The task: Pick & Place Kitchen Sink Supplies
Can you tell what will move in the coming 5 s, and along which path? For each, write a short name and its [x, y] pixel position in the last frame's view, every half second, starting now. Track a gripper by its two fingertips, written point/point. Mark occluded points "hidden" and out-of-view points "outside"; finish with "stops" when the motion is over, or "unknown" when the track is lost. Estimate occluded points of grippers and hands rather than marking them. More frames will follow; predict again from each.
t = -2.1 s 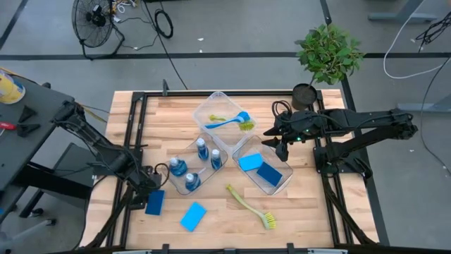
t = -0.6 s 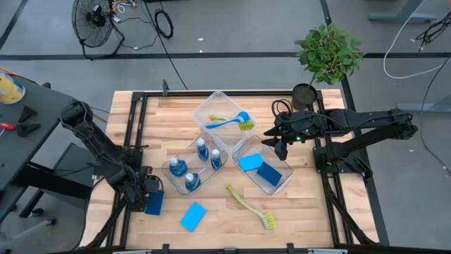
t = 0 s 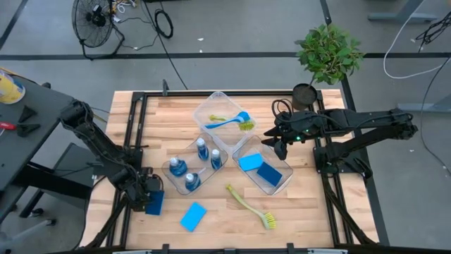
dark blue sponge: [155, 202] [151, 206] [147, 210] [154, 201] [176, 173] [198, 145] [212, 133] [225, 126] [235, 120] stops
robot's left gripper: [154, 190]/[152, 200] [151, 195]/[150, 198] [145, 203]/[145, 203] [139, 199]/[139, 199] [153, 164]/[153, 164] [185, 136]/[185, 136] [214, 117]/[214, 117] [227, 114]/[227, 115] [227, 113]/[227, 113] stops
robot's right gripper: [261, 142]/[264, 135] [261, 142]/[264, 134] [261, 142]/[263, 134] [261, 142]/[263, 134] [259, 141]/[261, 133] [256, 138]/[257, 130] [251, 135]/[255, 125] [239, 128]/[245, 117] [233, 126]/[238, 116] [234, 123]/[237, 118] [235, 121]/[235, 120]

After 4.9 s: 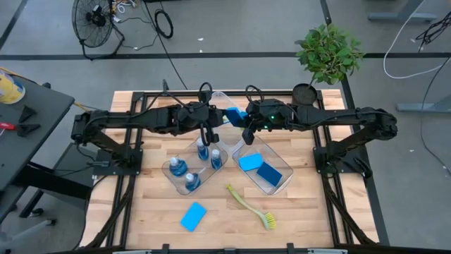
dark blue sponge: [235, 119] [238, 121] [251, 133] [258, 150] [255, 158] [253, 162] [251, 166] [251, 168] stops
robot's left gripper: [227, 111]/[227, 112] [223, 99]/[226, 110] [212, 110]/[213, 120] [205, 123]/[206, 132] [200, 130]/[201, 139] [183, 138]/[183, 147] [171, 132]/[172, 141] [176, 140]/[176, 149] [178, 162]/[175, 171] [171, 200]/[168, 208] [168, 219]/[169, 227]
robot's right gripper: [235, 121]/[235, 120] [236, 126]/[236, 125] [254, 137]/[254, 137] [263, 157]/[263, 157] [258, 164]/[258, 163] [257, 165]/[258, 165] [257, 166]/[259, 163] [256, 171]/[262, 165] stops

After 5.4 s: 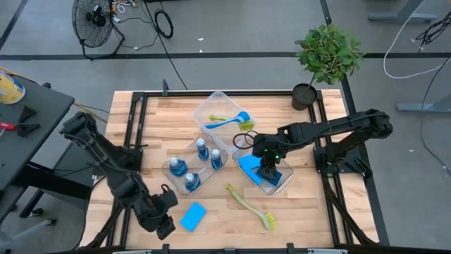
robot's left gripper: [171, 225]/[174, 231] [177, 221]/[183, 227] [182, 217]/[188, 222] [175, 218]/[181, 223] [173, 214]/[178, 221] [171, 225]/[176, 232] [178, 224]/[182, 232] [179, 225]/[183, 233] [183, 225]/[184, 235] [187, 221]/[185, 230] [186, 224]/[183, 231]

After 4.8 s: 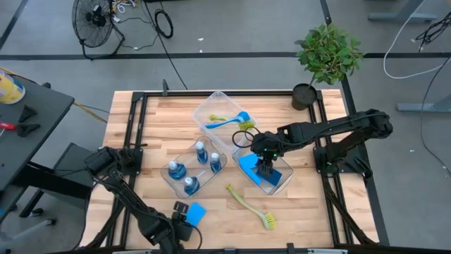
light blue sponge: [193, 217] [193, 217] [193, 217] [192, 217] [203, 207] [213, 189] [225, 161] [235, 149] [237, 149] [241, 149] [244, 145]
robot's left gripper: [185, 224]/[183, 231] [187, 223]/[184, 230] [187, 223]/[184, 229] [186, 226]/[186, 226] [195, 224]/[195, 224] [203, 198]/[203, 198] [214, 167]/[214, 167] [226, 154]/[226, 154] [227, 157]/[227, 157] [227, 155]/[227, 155] [232, 151]/[232, 152]
robot's right gripper: [256, 165]/[257, 157] [256, 165]/[257, 157] [256, 165]/[258, 157] [256, 165]/[257, 157] [256, 168]/[258, 159] [252, 167]/[252, 159] [243, 156]/[243, 149] [244, 146]/[244, 140] stops

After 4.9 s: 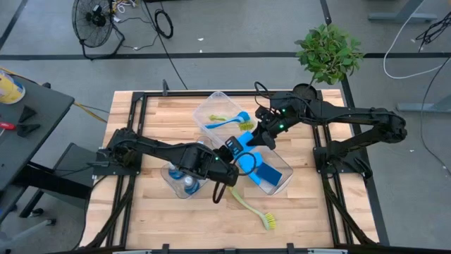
light blue sponge: [243, 145] [245, 146] [249, 148] [256, 150] [256, 155] [247, 161] stops
robot's left gripper: [232, 151]/[232, 151] [233, 151]/[231, 153] [225, 146]/[221, 153] [205, 130]/[204, 136] [199, 126]/[198, 132] [199, 126]/[198, 133] [199, 131]/[199, 138] [221, 147]/[220, 154] [239, 174]/[237, 181] [246, 188]/[243, 194] [244, 197]/[240, 202]
robot's right gripper: [246, 144]/[247, 140] [247, 143]/[247, 142] [252, 144]/[252, 143] [261, 145]/[261, 145] [262, 151]/[263, 148] [265, 161]/[265, 154] [268, 172]/[267, 164] [267, 171]/[266, 163] [269, 169]/[268, 161] [284, 159]/[282, 150] [286, 154]/[286, 145]

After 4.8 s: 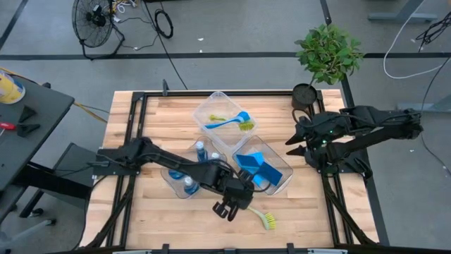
green dish brush: [252, 207] [252, 207] [252, 207] [252, 207] [252, 207] [251, 208] [250, 208] [253, 210] [255, 199] [250, 164] [245, 130]
robot's left gripper: [245, 195]/[241, 200] [244, 200]/[240, 205] [243, 200]/[239, 204] [243, 200]/[239, 204] [242, 197]/[238, 202] [239, 195]/[235, 199] [236, 193]/[232, 197] [235, 194]/[232, 197] [236, 196]/[233, 199] [222, 169]/[220, 172] [219, 133]/[217, 137]

